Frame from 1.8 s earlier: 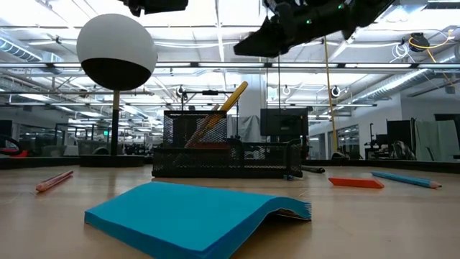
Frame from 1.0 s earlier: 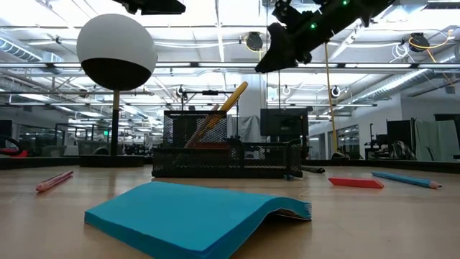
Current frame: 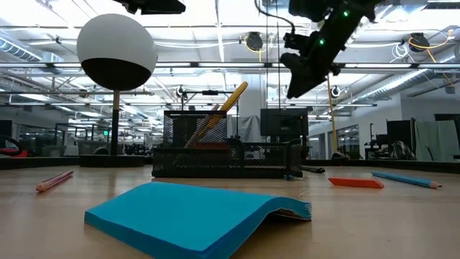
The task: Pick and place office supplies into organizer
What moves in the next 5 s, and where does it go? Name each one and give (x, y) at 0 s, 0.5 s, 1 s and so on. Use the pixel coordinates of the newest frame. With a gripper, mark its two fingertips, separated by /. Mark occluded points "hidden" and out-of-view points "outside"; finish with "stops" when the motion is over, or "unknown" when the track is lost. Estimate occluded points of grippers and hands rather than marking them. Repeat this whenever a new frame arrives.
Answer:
black pen: (303, 168) (303, 168) (303, 168) (303, 168) (303, 168) (303, 168) (306, 169) (307, 169) (305, 160) (303, 149) (278, 126)
robot's right gripper: (290, 96)/(296, 95) (292, 90)/(298, 92) (312, 118)/(319, 118) (297, 131)/(306, 130) (317, 151)/(327, 149) (309, 168)/(319, 168) (316, 176)/(320, 175) (318, 177)/(319, 176) (312, 162)/(313, 162) (305, 146)/(305, 146) (282, 127)/(283, 127)

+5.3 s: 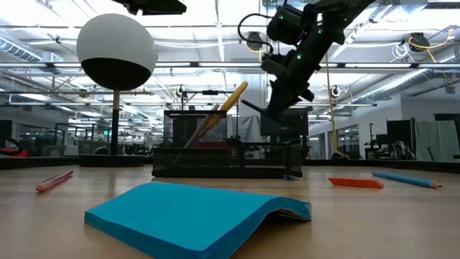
black pen: (264, 112) (242, 89) (222, 56) (229, 29) (240, 5) (237, 0) (231, 0) (228, 0) stops
robot's left gripper: (183, 10)/(186, 8) (183, 10)/(186, 8) (183, 9)/(187, 4) (186, 2)/outside outside outside outside outside outside outside outside
robot's right gripper: (270, 113)/(271, 113) (247, 92)/(248, 92) (225, 61)/(226, 62) (227, 37)/(227, 37) outside outside outside stops

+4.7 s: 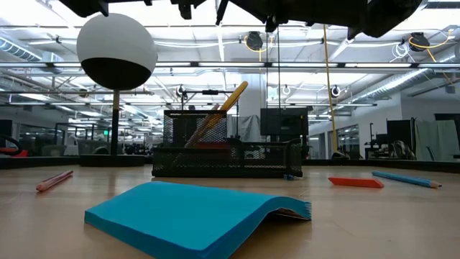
black pen: (226, 0) (226, 0) (227, 0) (227, 0) (228, 0) (218, 0) (201, 1) (197, 15) (194, 29) (195, 41) (212, 43)
robot's left gripper: outside outside outside outside outside outside outside (201, 12)/(201, 13) (192, 40)/(192, 41) (197, 46)/(197, 46) (213, 39)/(213, 39)
robot's right gripper: outside outside outside (226, 1)/(226, 2) (226, 3)/(226, 6) (225, 7)/(227, 16) (228, 5)/(229, 16) (231, 6)/(233, 19) (237, 11)/(238, 27) (242, 5)/(240, 26) (239, 14)/(238, 37)

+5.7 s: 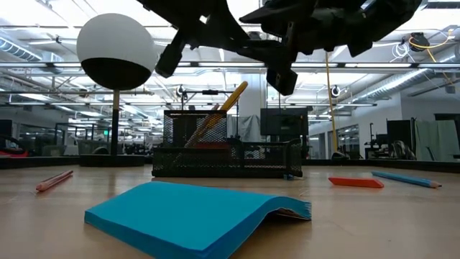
black pen: (236, 45) (235, 38) (235, 30) (234, 20) (230, 12) (232, 10) (236, 1) hidden hidden hidden hidden
robot's left gripper: (247, 48)/(246, 49) (245, 50)/(244, 51) (241, 40)/(238, 49) (238, 16)/(237, 24) (218, 12)/(218, 18) (206, 8)/(207, 13) outside outside outside outside outside
robot's right gripper: (239, 22)/(237, 49) (239, 45)/(239, 47) (239, 44)/(239, 45) (233, 28)/(233, 30) (234, 36)/(233, 38) (233, 34)/(233, 35) (231, 13)/(230, 14) outside outside outside outside

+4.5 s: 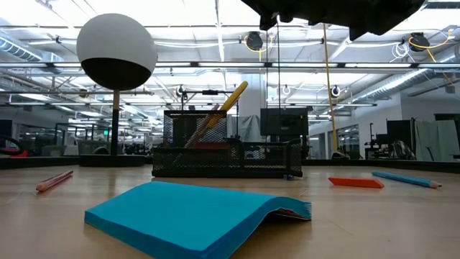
black pen: hidden hidden hidden hidden (216, 11) (209, 25) (197, 48) (189, 72) (195, 101) (192, 122) (185, 130)
robot's left gripper: outside outside outside outside outside (218, 14)/(218, 13) (200, 38)/(200, 37) (196, 52)/(196, 51) (207, 83)/(207, 81) (209, 94)/(209, 93) (210, 90)/(211, 86)
robot's right gripper: outside outside outside outside/(226, 0) outside outside stops

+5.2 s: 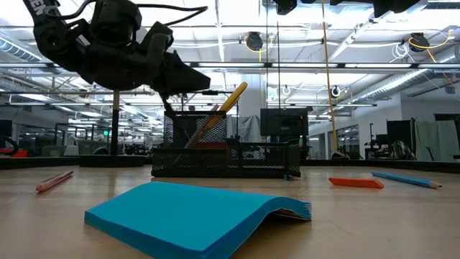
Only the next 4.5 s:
robot's left gripper: (210, 84)/(211, 80) (206, 60)/(206, 54) (197, 30)/(195, 22) (194, 23)/(192, 16) stops
robot's right gripper: outside outside outside outside/(262, 8) (273, 20)/(278, 31) (285, 59)/(292, 66) (301, 87)/(313, 86) (320, 103)/(338, 100) (292, 101)/(314, 103) (329, 102)/(354, 98)

